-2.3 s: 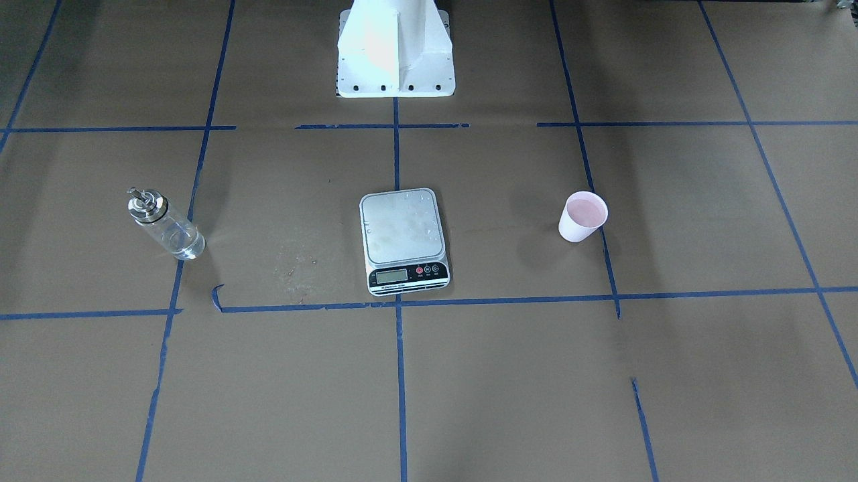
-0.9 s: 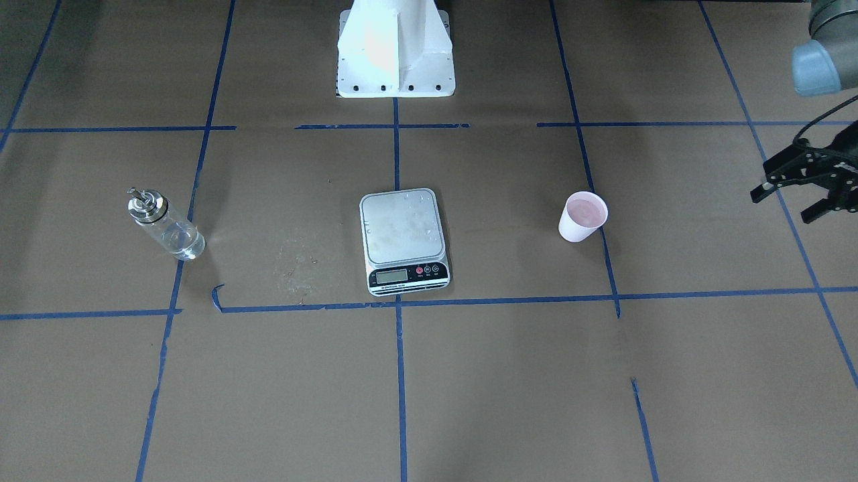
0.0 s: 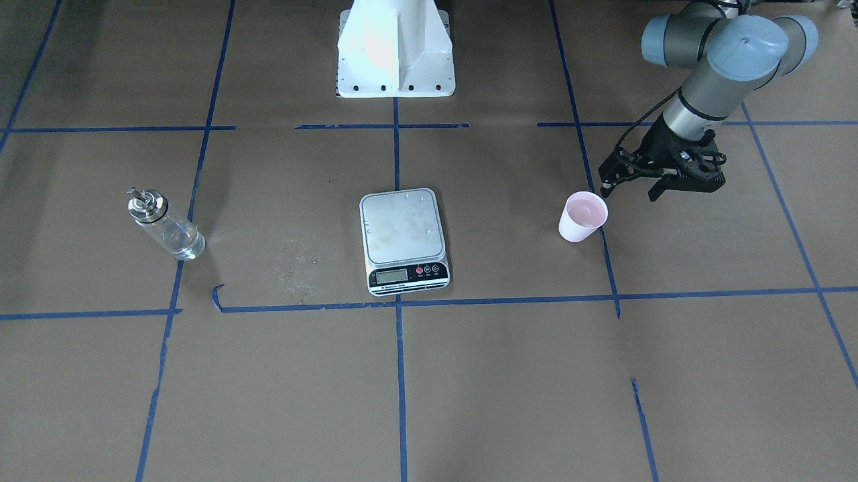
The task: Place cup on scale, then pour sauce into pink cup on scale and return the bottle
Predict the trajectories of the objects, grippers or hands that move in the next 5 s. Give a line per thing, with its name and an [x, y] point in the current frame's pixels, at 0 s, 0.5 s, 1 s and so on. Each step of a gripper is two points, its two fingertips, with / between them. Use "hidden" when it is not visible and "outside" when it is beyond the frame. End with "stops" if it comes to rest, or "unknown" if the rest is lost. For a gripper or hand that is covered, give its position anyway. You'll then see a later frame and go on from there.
pink cup: [582, 217] [582, 217] [582, 217] [580, 213] [561, 209] [490, 206] [419, 202] [401, 202] stops
robot's left gripper: [648, 199]/[604, 195] [633, 212]/[589, 210] [625, 214]/[586, 212] [605, 216]/[598, 215] [592, 208]/[590, 208] [536, 205]/[534, 205] [440, 197]/[439, 197] [419, 199]/[418, 199] [417, 201]/[416, 201] [436, 199]/[404, 201] [471, 188]/[419, 189]

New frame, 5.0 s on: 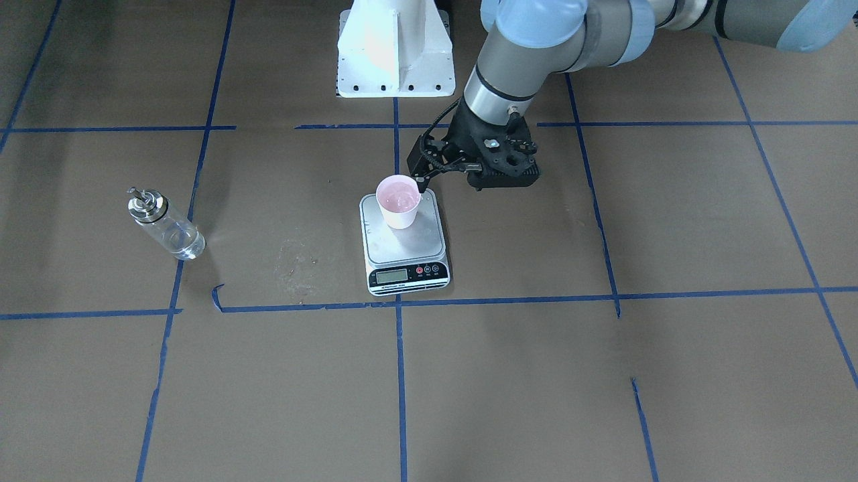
clear bottle with metal spout: [168, 226] [168, 226] [168, 226] [168, 226] [168, 226] [168, 226] [168, 226] [168, 226] [182, 217] [201, 205] [220, 196]
robot's left gripper: [474, 187]/[422, 188] [548, 197]/[493, 194] [675, 216]/[615, 208] [766, 226]/[702, 214] [780, 228]/[716, 215] [795, 235]/[731, 221] [816, 242]/[750, 228] [817, 244]/[751, 230] [816, 244]/[750, 230] [815, 243]/[750, 229] [831, 242]/[765, 227]
robot's right gripper: outside outside [89, 99]/[33, 100] [164, 131]/[110, 129] [195, 164]/[141, 162] [188, 196]/[133, 190] [189, 219]/[136, 213] [190, 232]/[138, 225] [186, 238]/[148, 234] [202, 220]/[158, 221] [254, 208]/[210, 211]

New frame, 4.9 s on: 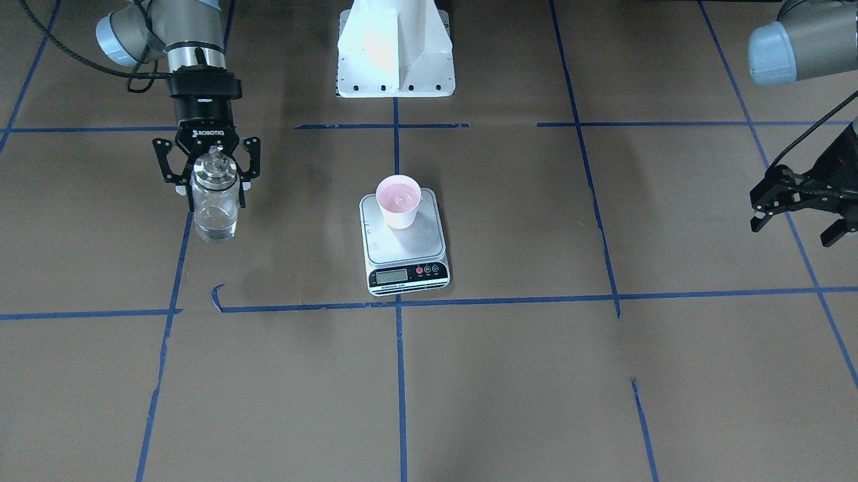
clear bottle with metal spout: [214, 195] [239, 196] [261, 197] [272, 200] [284, 202] [295, 196] [300, 181] [295, 179] [298, 185] [301, 191] [298, 195]
robot's left gripper: [822, 243]/[756, 228] outside/[843, 223] outside outside outside outside stops
robot's right gripper: [241, 207]/[196, 211] [267, 209]/[226, 206] [274, 214]/[249, 199] [280, 225]/[271, 208] [289, 224]/[293, 206] [290, 214]/[303, 195] [300, 197]/[314, 176] [293, 194]/[305, 173] [302, 196]/[302, 176] [306, 203]/[297, 187] [319, 205]/[294, 195]

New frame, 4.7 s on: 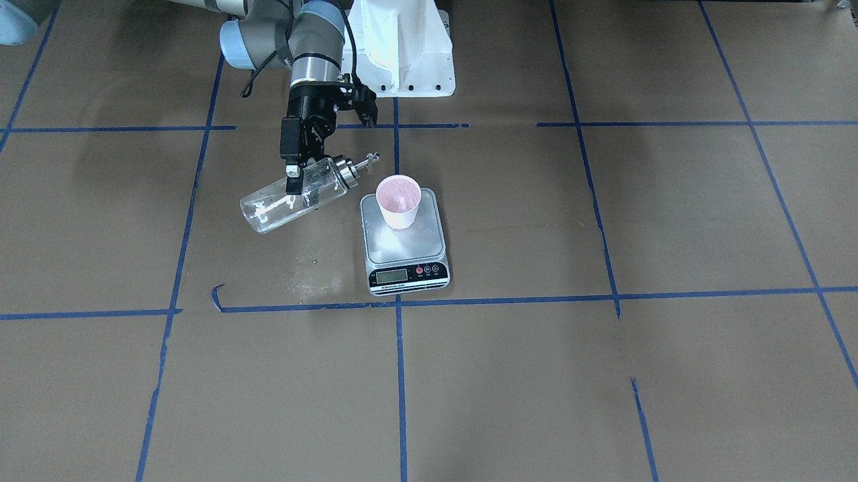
clear bottle with metal spout: [303, 194] [293, 196] [251, 198] [184, 199] [160, 217] [151, 233] [154, 238] [159, 236] stops
robot's right gripper: [311, 207]/[296, 193] [321, 203]/[287, 197] [265, 200]/[221, 199] [204, 207]/[161, 206] [181, 232]/[142, 229] [170, 246]/[133, 241] [173, 251]/[137, 248] [175, 251]/[139, 247] [186, 247]/[137, 242] [204, 232]/[153, 229] [191, 198]/[136, 194]

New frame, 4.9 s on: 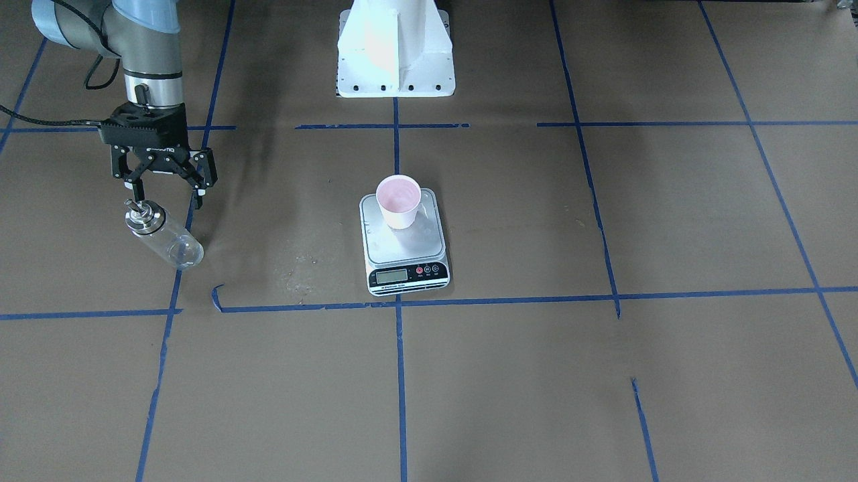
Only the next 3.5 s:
robot's right gripper: [198, 207]/[144, 202] [160, 163]/[100, 161] [68, 118]/outside outside outside outside outside outside

